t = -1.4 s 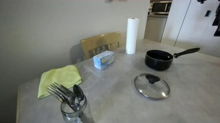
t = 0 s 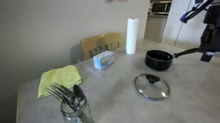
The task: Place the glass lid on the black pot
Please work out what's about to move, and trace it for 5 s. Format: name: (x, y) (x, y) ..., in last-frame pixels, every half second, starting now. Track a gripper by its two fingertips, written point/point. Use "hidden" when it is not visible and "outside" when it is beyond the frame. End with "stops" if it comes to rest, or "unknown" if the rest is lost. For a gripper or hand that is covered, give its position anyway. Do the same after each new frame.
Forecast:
glass lid with black knob: (152, 86) (152, 86) (152, 86) (152, 86) (152, 86) (153, 85) (157, 92) (157, 93) stops
gripper: (201, 51)/(205, 60) (176, 69)/(173, 75) (173, 69)/(172, 75) (158, 71)/(162, 80) (146, 71)/(150, 83) (148, 65)/(147, 76) (155, 74)/(152, 84) (156, 77)/(153, 87) (154, 82)/(155, 94) (152, 80)/(160, 92) (155, 84)/(163, 96)

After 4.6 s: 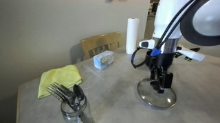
glass lid with black knob: (157, 93) (157, 94) (156, 94) (153, 84) (151, 64) (152, 49) (155, 47) (159, 52) (160, 53) stops
gripper: (152, 80)/(160, 92) (155, 85)/(163, 96) (155, 87)/(158, 93) (152, 79)/(154, 84) (150, 58)/(151, 62) (152, 44)/(153, 46) (155, 42)/(156, 44) (159, 49)/(160, 50) (160, 49)/(161, 51) (161, 51)/(162, 52) (160, 49)/(161, 52)

